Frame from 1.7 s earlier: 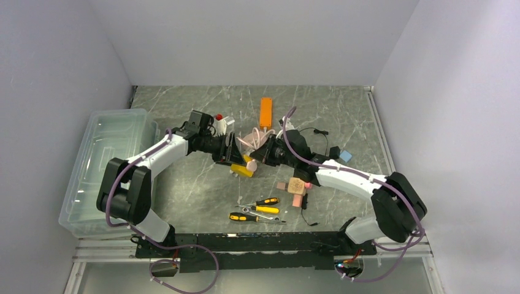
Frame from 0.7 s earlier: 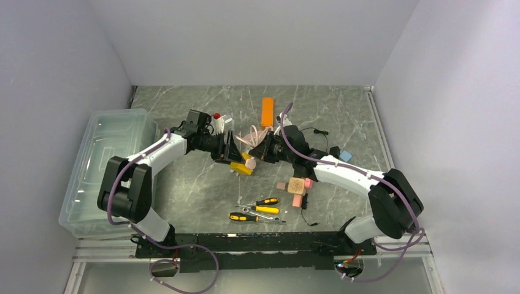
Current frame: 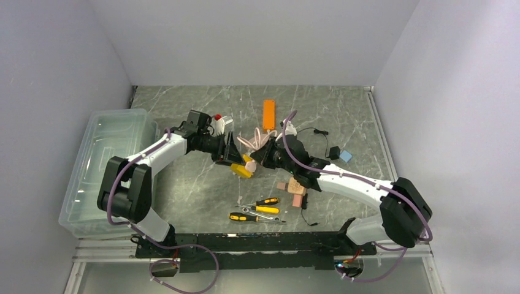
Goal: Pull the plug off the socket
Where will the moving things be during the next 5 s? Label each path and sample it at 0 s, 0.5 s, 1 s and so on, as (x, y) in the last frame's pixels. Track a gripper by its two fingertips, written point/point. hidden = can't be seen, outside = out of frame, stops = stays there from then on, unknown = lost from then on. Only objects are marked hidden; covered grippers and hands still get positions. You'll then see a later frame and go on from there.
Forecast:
yellow cube socket: (242, 166) (242, 166) (241, 166) (241, 166) (237, 164) (228, 159) stops
round pink plug: (251, 166) (251, 166) (250, 166) (251, 166) (254, 168) (265, 167) (285, 152) (316, 133) (334, 141) (325, 157) (322, 156)
round pink socket hub: (256, 144) (256, 144) (256, 144) (255, 143) (255, 141) (261, 143) (276, 145) hidden (351, 141) (360, 130) (360, 130)
robot's left gripper: (237, 165)/(244, 163) (237, 163)/(246, 164) (236, 164)/(243, 162) (237, 163)/(245, 163) (230, 161)/(240, 162) (224, 159)/(233, 158) (218, 156)/(228, 154) stops
robot's right gripper: (254, 155)/(255, 155) (254, 155)/(255, 155) (253, 154)/(253, 154) (254, 155)/(255, 155) (257, 155)/(257, 156) (264, 158)/(265, 158) (288, 140)/(289, 140) (325, 121)/(326, 121) (341, 130)/(342, 131) (330, 150)/(331, 151) (323, 147)/(337, 153)

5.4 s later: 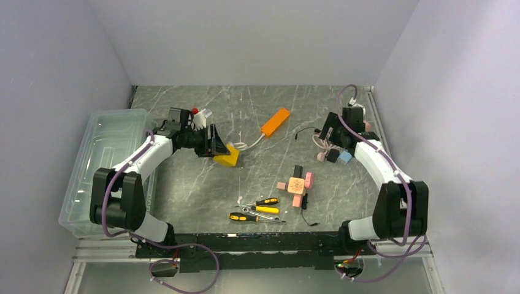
yellow cube socket: (227, 155) (232, 152) (238, 154) (242, 168) (239, 173) (239, 176) (239, 178) (241, 177) (250, 170) (251, 168) (250, 164)
white plug: (230, 145) (234, 142) (241, 143) (247, 158) (245, 164) (245, 168) (246, 170) (248, 170) (258, 163) (259, 163) (258, 159)
orange power strip: (275, 122) (278, 121) (280, 122) (279, 127) (277, 128) (277, 128) (277, 128) (279, 127) (290, 121) (294, 119) (294, 119)
robot's left gripper: (221, 155)/(230, 153) (226, 152)/(233, 150) (232, 152)/(237, 150) (235, 162)/(242, 169) (232, 165)/(240, 177) (233, 168)/(241, 181) (233, 169)/(240, 181) (230, 164)/(243, 182) (224, 150)/(240, 158) (237, 163)/(247, 159) (239, 168)/(247, 159)
robot's right gripper: (322, 135)/(342, 143) (298, 133)/(312, 138) (264, 154)/(277, 154) (259, 156)/(270, 158) (251, 162)/(259, 163) (244, 165)/(249, 168) (242, 166)/(245, 168) (244, 165)/(246, 166) (257, 155)/(260, 156) (257, 153)/(261, 153) (256, 148)/(261, 149)

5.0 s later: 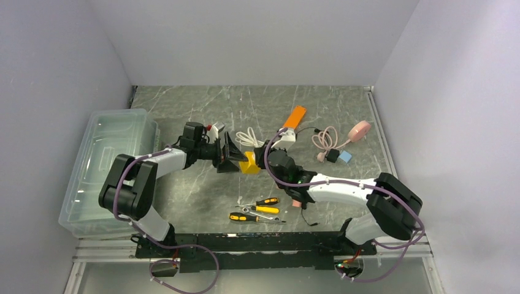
yellow cube socket: (249, 163) (245, 165) (243, 168) (238, 169) (229, 167) (227, 169) (227, 169) (227, 169) (227, 169) (228, 169) (232, 168)
white plug: (258, 158) (253, 160) (250, 162) (246, 164) (238, 166) (236, 168) (236, 168) (236, 168) (236, 169) (238, 169) (241, 168)
robot's left gripper: (239, 169)/(248, 160) (241, 167)/(248, 157) (240, 167)/(245, 160) (234, 166)/(242, 162) (223, 163)/(233, 163) (222, 164)/(233, 164) (223, 164)/(233, 165) (223, 164)/(234, 165) stops
robot's right gripper: (256, 149)/(260, 149) (251, 150)/(255, 150) (248, 153)/(253, 153) (248, 154)/(260, 155) (251, 161)/(262, 162) (244, 164)/(252, 167) (241, 165)/(249, 169) (238, 159)/(245, 164) (237, 162)/(243, 165) (238, 162)/(241, 164) (242, 160)/(245, 162)

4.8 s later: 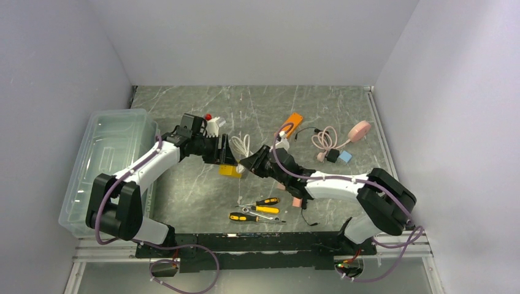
yellow cube socket: (231, 168) (234, 169) (234, 166) (234, 167) (236, 169) (238, 167) (236, 171) (237, 169) (230, 167) (225, 165) (218, 157)
white plug: (241, 168) (243, 168) (242, 166) (242, 166) (244, 168) (245, 167) (244, 170) (246, 169) (245, 172) (248, 176) (272, 162)
robot's left gripper: (226, 163)/(236, 163) (229, 165)/(238, 164) (230, 159)/(239, 159) (230, 163)/(238, 162) (231, 164)/(239, 163) (233, 161)/(241, 162) (231, 167)/(239, 165) (232, 161)/(242, 163) (229, 163)/(238, 163) (219, 161)/(230, 160) (213, 155)/(225, 154)
robot's right gripper: (242, 161)/(245, 163) (244, 161)/(247, 161) (245, 157)/(248, 158) (243, 160)/(247, 161) (245, 160)/(248, 161) (247, 159)/(250, 160) (246, 164)/(249, 164) (248, 160)/(251, 161) (245, 162)/(248, 163) (250, 169)/(254, 169) (266, 152)/(270, 153)

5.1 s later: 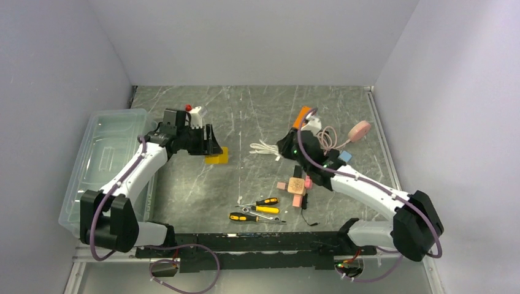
yellow cube socket: (216, 155) (215, 155) (216, 155) (223, 152) (246, 140) (263, 135) (271, 130) stops
round pink plug: hidden (321, 157) hidden hidden hidden hidden hidden hidden hidden (342, 154) (342, 154)
white plug: (279, 157) hidden hidden hidden (317, 165) (326, 164) (327, 164) hidden hidden hidden hidden
orange power strip: (301, 120) (307, 115) (308, 115) (310, 113) (316, 106) (322, 103) stops
round pink socket hub: (359, 131) (359, 131) (359, 131) (360, 131) (363, 128) (362, 121) (351, 119) stops
beige cube socket with plugs: (296, 186) (296, 186) (296, 186) (296, 186) (296, 186) (296, 186) (296, 186) (296, 186) (296, 186) (295, 186) (277, 177)
black power adapter: (332, 155) (332, 155) hidden hidden hidden hidden hidden hidden (352, 150) stops
small blue charger: (345, 156) hidden hidden hidden hidden hidden hidden hidden (358, 162) stops
robot's left gripper: (211, 152)/(222, 152) (209, 151)/(221, 151) (210, 152)/(222, 152) (212, 152)/(224, 152) (243, 136)/(255, 138) (260, 129)/(271, 129) (266, 130)/(282, 131) (248, 106)/(267, 107) (207, 141)/(228, 144) stops
robot's right gripper: (278, 142)/(282, 143) (327, 132)/(327, 132) (281, 157)/(295, 157) (280, 166)/(297, 162) (309, 155)/(318, 155) (304, 150)/(323, 154) (302, 151)/(322, 156) (301, 159)/(321, 166) (298, 176)/(318, 183) (289, 185)/(309, 193) (273, 176)/(290, 182)

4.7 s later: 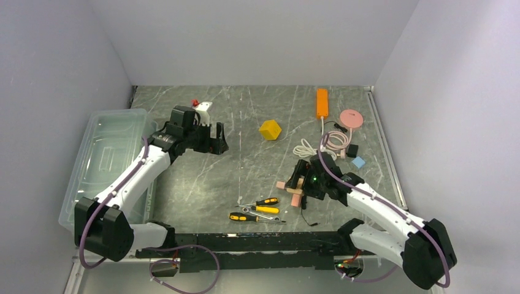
beige cube socket with plugs: (295, 186) (268, 173) (250, 167) (249, 167) (249, 168) (249, 168) (249, 170) (249, 172) (251, 174) (253, 176) (254, 178)
flat pink plug adapter: hidden hidden hidden (254, 157) hidden hidden hidden (262, 166) stops
robot's left gripper: (207, 144)/(228, 148) (209, 145)/(229, 149) (211, 147)/(231, 150) (222, 152)/(240, 152) (237, 169)/(257, 168) (240, 163)/(259, 163) (245, 166)/(259, 170) (246, 167)/(260, 173) (247, 174)/(260, 179) (248, 163)/(256, 171) (254, 169)/(256, 177)
robot's right gripper: (287, 185)/(305, 192) (264, 172)/(280, 177) (241, 162)/(261, 165) (267, 150)/(288, 154) (292, 154)/(312, 161) (294, 161)/(313, 168) (293, 163)/(312, 169) (292, 164)/(311, 171) (287, 161)/(305, 163) (275, 162)/(284, 156) (266, 168)/(269, 160)

